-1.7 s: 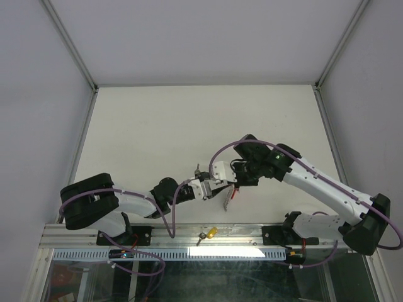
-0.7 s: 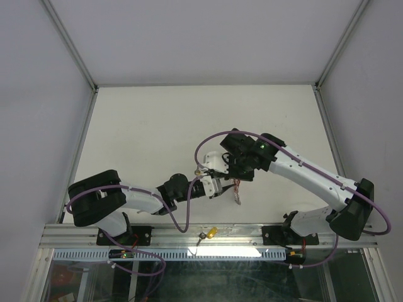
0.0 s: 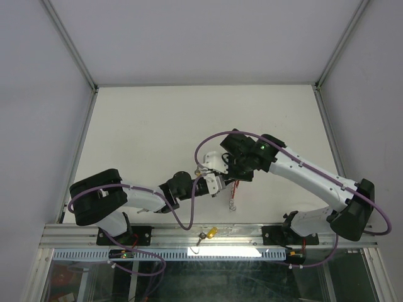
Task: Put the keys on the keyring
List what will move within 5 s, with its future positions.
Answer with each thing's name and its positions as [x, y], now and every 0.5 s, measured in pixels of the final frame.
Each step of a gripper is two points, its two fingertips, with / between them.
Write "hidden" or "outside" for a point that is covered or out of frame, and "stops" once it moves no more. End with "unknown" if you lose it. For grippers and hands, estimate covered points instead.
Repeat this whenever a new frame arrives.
metal keyring with red handle: [234, 194] [228, 195] [222, 197] [219, 193] [217, 188] [215, 183] stops
robot's left gripper: [237, 178]/[237, 179] [232, 180]/[232, 181] [222, 178]/[222, 179] [219, 176]/[220, 176] [217, 171]/[217, 172] stops
robot's right gripper: [239, 178]/[239, 178] [237, 179]/[238, 172] [228, 164]/[234, 158] [228, 166]/[233, 162] [223, 174]/[225, 171] [220, 174]/[221, 170] [220, 174]/[221, 170] [219, 173]/[219, 172] stops

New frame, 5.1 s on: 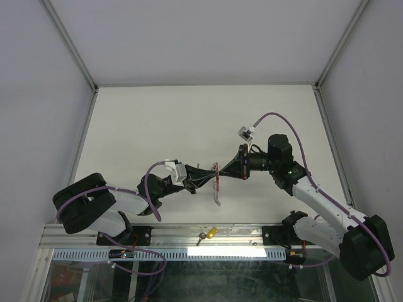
metal keyring with red handle: [217, 183] [218, 186] [216, 186] [216, 185] [216, 185] [215, 184] [215, 186] [215, 187] [216, 186] [220, 182] [225, 176]
robot's left gripper: [218, 172]/[218, 173] [218, 172]/[218, 173] [218, 173]/[218, 174] [218, 173]/[219, 174] [218, 174]/[219, 175] [218, 174]/[219, 175] [218, 174]/[219, 174] [219, 174]/[219, 175] [219, 174]/[219, 175] [219, 174]/[220, 174] [230, 162]/[230, 163]
robot's right gripper: [219, 172]/[219, 172] [220, 174]/[220, 174] [220, 174]/[220, 174] [220, 175]/[220, 175] [221, 176]/[221, 176] [221, 175]/[221, 175] [220, 171]/[220, 171] [220, 174]/[220, 174] [221, 179]/[221, 179] [224, 172]/[230, 166] [244, 151]/[261, 149]

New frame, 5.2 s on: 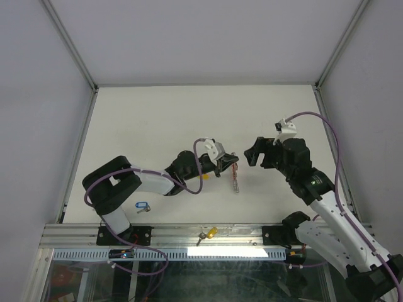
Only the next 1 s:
robot's left gripper: [238, 158]/[238, 158] [236, 149]/[237, 151] [211, 135]/[226, 147]

